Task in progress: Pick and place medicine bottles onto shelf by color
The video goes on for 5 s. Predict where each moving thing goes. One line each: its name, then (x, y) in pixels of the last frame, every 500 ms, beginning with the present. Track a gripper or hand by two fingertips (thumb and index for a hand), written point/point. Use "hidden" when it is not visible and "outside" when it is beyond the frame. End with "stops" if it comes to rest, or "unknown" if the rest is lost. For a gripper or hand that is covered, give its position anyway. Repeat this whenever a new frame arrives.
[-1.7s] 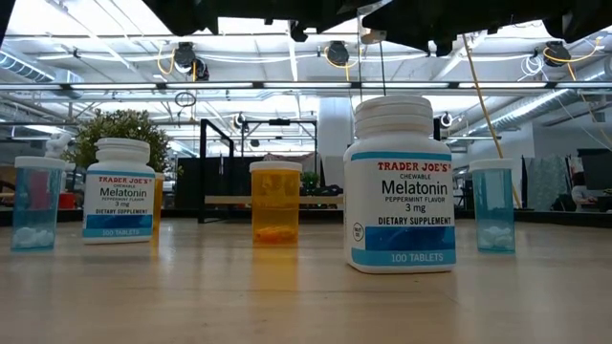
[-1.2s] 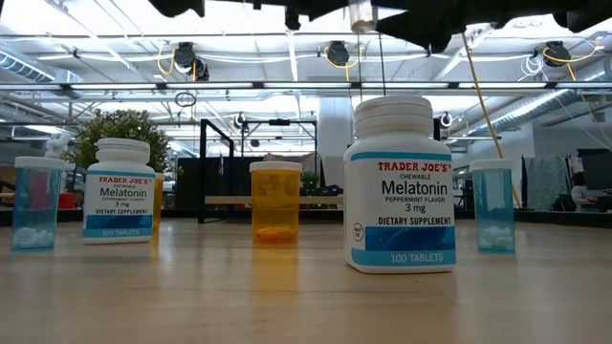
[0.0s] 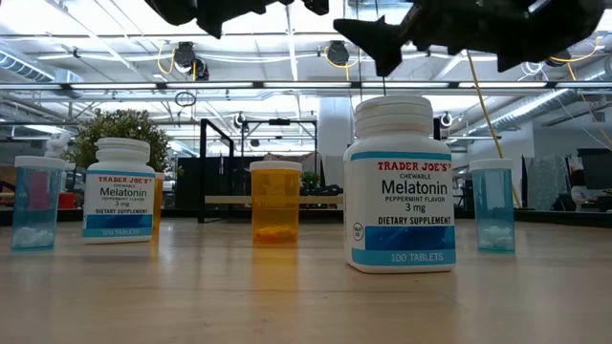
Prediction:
small clear bottle with white cap: hidden hidden (346, 2) (344, 6) (347, 11) (352, 18) (356, 28) (358, 36) (359, 40) (359, 46) (359, 56)
robot's left gripper: outside outside outside outside outside outside outside (340, 14)/outside (337, 21)/(367, 9) (337, 33)/(364, 16) (332, 20)/outside
robot's right gripper: outside/(333, 24) outside/(323, 3) outside/(326, 5) outside/(324, 8) (333, 1)/(327, 20) (341, 23)/(341, 34) (345, 48)/(352, 53) (345, 49)/(352, 54) (346, 56)/(353, 60) (346, 58)/(353, 60) (347, 66)/(354, 67)

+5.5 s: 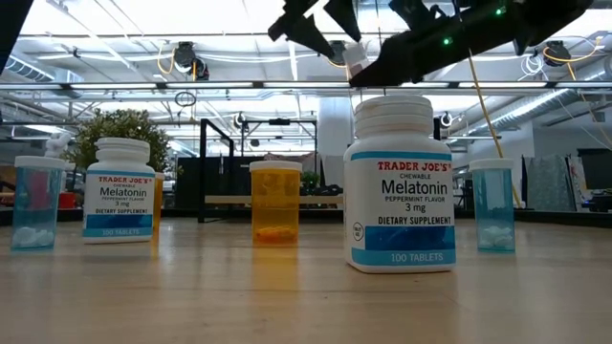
small clear bottle with white cap: (360, 66) (361, 76) (363, 81) (363, 81) (363, 80) (363, 81) (363, 80) (362, 80) (362, 80) (362, 80) (358, 84)
robot's left gripper: (334, 56)/(358, 40) (341, 77)/(365, 63) (341, 75)/(366, 63) (347, 73)/(363, 64) (350, 70)/(367, 61) (347, 72)/(363, 64) stops

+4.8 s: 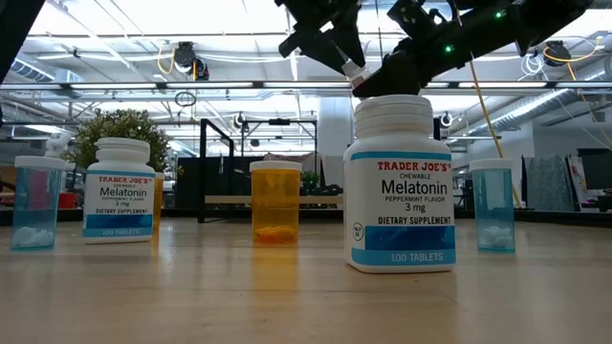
small clear bottle with white cap: (361, 81) (352, 87) (321, 104) (294, 69) (273, 68) (267, 93) (268, 121) (268, 148) hidden hidden hidden
robot's left gripper: (348, 72)/(361, 65) (341, 79)/(354, 73) (310, 96)/(323, 92) (283, 63)/(296, 57) (261, 53)/(274, 49) (265, 97)/(279, 95) (262, 137)/(276, 138) (262, 152)/(276, 152) (265, 152)/(279, 152) (259, 169)/(273, 170) (257, 173)/(272, 174)
robot's right gripper: (353, 94)/(361, 88) (357, 92)/(367, 83) (389, 82)/(396, 72) (391, 84)/(398, 73) (391, 84)/(398, 73) (388, 81)/(393, 77) (390, 77)/(387, 77) (392, 73)/(386, 75) (395, 79)/(389, 82) stops

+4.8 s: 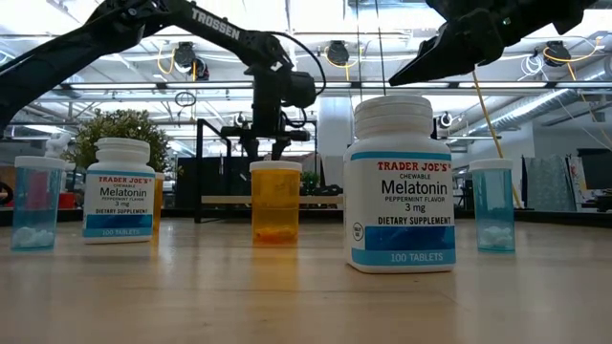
robot's left gripper: (256, 173)/(270, 174) (258, 173)/(273, 174) (257, 172)/(275, 173) (274, 138)/(289, 138) (284, 46)/(295, 46) (251, 46)/(262, 43) (207, 45)/(214, 38) (203, 45)/(208, 37) (206, 37)/(211, 29) (207, 29)/(212, 22) (207, 26)/(213, 20)
robot's right gripper: (397, 82)/(390, 84) (397, 82)/(390, 85) (397, 82)/(390, 85) (397, 82)/(390, 85) (383, 70)/(384, 78) (318, 40)/(327, 42) (270, 95)/(277, 95) (276, 153)/(284, 154) (265, 138)/(272, 138) (276, 158)/(283, 159) (278, 170)/(285, 171)

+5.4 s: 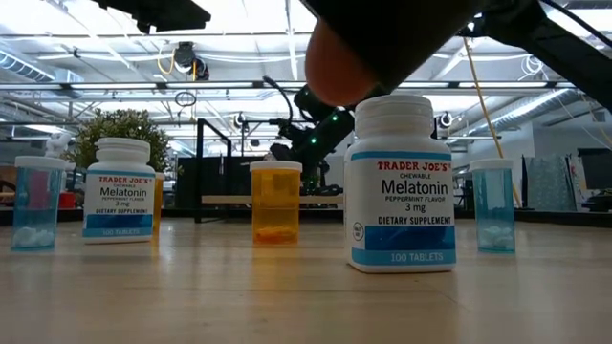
human hand: (327, 92)/(337, 98) (294, 63)/(303, 71) (297, 49)/(306, 56) (290, 50)/(300, 57) (282, 53)/(291, 61) (275, 54)/(285, 63) outside outside outside outside outside
robot's left gripper: (208, 25)/(213, 19) (208, 25)/(213, 19) (208, 25)/(213, 19) (208, 24)/(213, 17) (208, 22)/(213, 15) (208, 22)/(213, 15) (208, 22)/(213, 15) (211, 16)/(214, 5) (219, 20)/(221, 8) (244, 38)/(248, 28) (247, 43)/(252, 33)
robot's right gripper: (275, 184)/(281, 185) (273, 180)/(279, 180) (274, 175)/(279, 176) (273, 174)/(277, 175) (269, 173)/(273, 174) (272, 172)/(277, 173) (300, 136)/(302, 138) (367, 45)/(365, 51) (432, 76)/(425, 85) (430, 154)/(420, 155) (426, 173)/(416, 172)

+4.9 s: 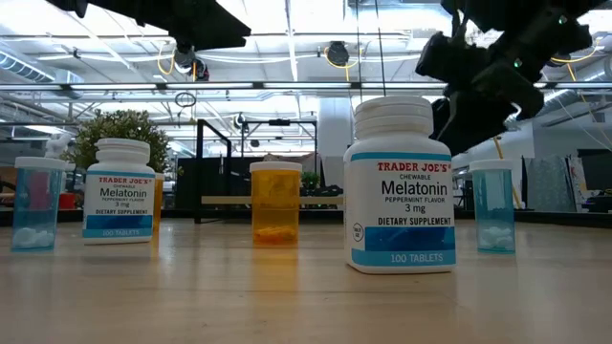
small clear bottle with pink pills: hidden hidden hidden hidden hidden (362, 127) (360, 121) (349, 107) (347, 101) (347, 97) (347, 94)
robot's left gripper: (247, 42)/(252, 33) (248, 40)/(252, 31) (248, 40)/(252, 31) (248, 38)/(253, 28) (259, 33)/(263, 22) (310, 60)/(316, 48) (330, 96)/(341, 86) (340, 108)/(355, 103) (349, 106)/(358, 103) stops
robot's right gripper: (424, 165)/(414, 165) (421, 184)/(412, 183) (411, 196)/(405, 195) (397, 180)/(392, 180) (365, 137)/(361, 139) (361, 133)/(358, 134) (357, 111)/(354, 112) (349, 94)/(344, 98) (345, 86)/(340, 91) (345, 86)/(340, 91) (356, 66)/(350, 74)

